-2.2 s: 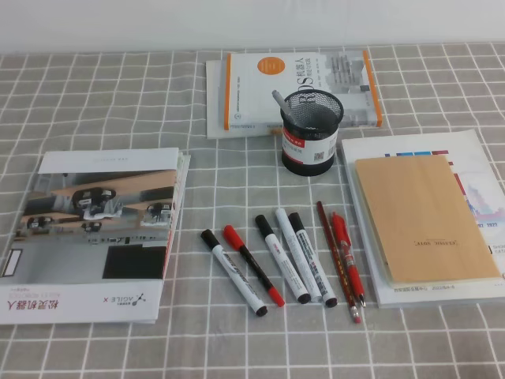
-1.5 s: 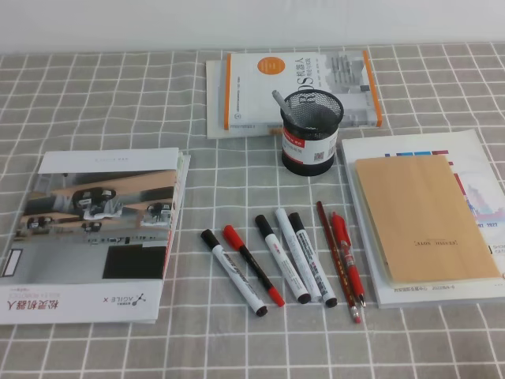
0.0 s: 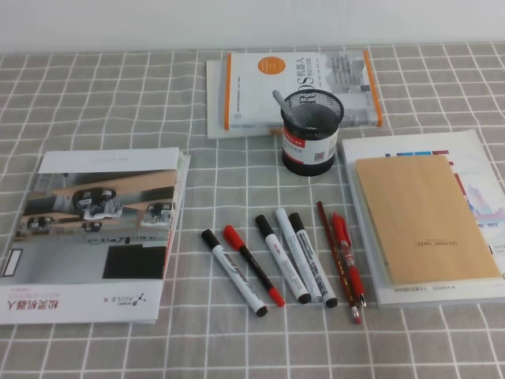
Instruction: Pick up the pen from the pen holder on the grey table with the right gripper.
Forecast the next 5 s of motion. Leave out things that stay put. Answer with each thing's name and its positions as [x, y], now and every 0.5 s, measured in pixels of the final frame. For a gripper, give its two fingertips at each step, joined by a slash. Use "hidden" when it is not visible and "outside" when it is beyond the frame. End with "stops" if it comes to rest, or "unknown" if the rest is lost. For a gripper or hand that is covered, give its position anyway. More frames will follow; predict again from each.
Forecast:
grey translucent pen: [297, 126] [297, 126] [297, 126] [297, 126] [297, 126] [297, 126] [297, 126] hidden hidden hidden [319, 89]
black robot gripper: outside outside [468, 249]/[434, 190] [399, 213]/[405, 153] [335, 215]/[330, 158] [286, 184]/[274, 138] [265, 157]/[276, 115] [269, 126]/[290, 103] [281, 102]/[290, 96] [299, 70]/[307, 66] [308, 57]/[317, 54]

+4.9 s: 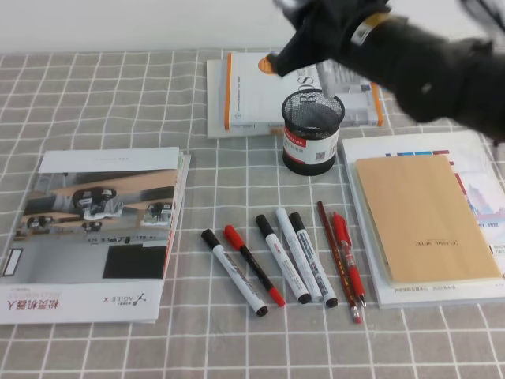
grey translucent pen: [323, 73] [302, 154] [271, 248] [269, 255] [275, 257] [278, 254] [272, 254] stops
white marker with black cap: [282, 259] [282, 259] [282, 259] [284, 258] [290, 255] stops
all-white marker: [298, 254] [298, 254] [298, 254] [300, 254] [307, 252] stops
printed marker with black cap: [312, 260] [312, 260] [312, 260] [314, 259] [321, 257] stops
black robot gripper: [312, 44]/[321, 41] [290, 109]/[299, 107] [248, 207]/[257, 202] [243, 220]/[253, 216] [244, 225]/[258, 219] [235, 222]/[267, 212] [232, 206]/[267, 196] [281, 217]/[294, 195] [410, 297]/[375, 242] [491, 369]/[436, 295] outside

